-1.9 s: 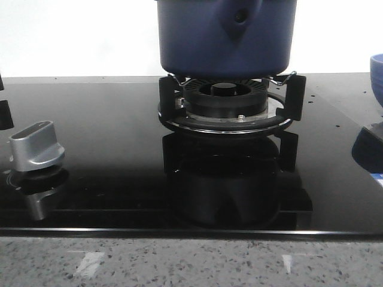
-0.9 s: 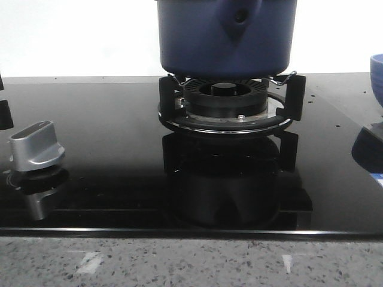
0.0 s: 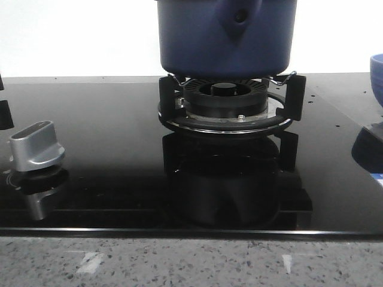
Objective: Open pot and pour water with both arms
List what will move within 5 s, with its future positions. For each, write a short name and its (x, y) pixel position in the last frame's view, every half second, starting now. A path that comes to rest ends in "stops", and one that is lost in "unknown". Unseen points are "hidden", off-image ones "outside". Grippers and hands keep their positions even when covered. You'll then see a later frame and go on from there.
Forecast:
blue bowl: (377, 79) (377, 79) (377, 79) (377, 79) (378, 77) (375, 32) hidden hidden hidden hidden hidden

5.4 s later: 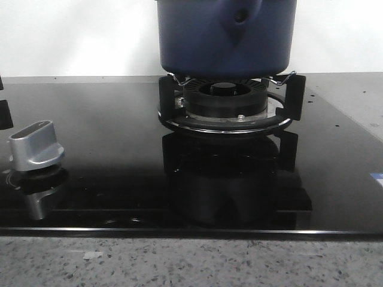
blue bowl: hidden hidden hidden hidden hidden hidden hidden (381, 25) (382, 42) (380, 66) (380, 72)

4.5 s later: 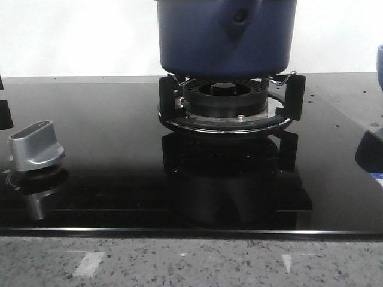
blue bowl: (380, 66) (380, 72) (380, 75) stops

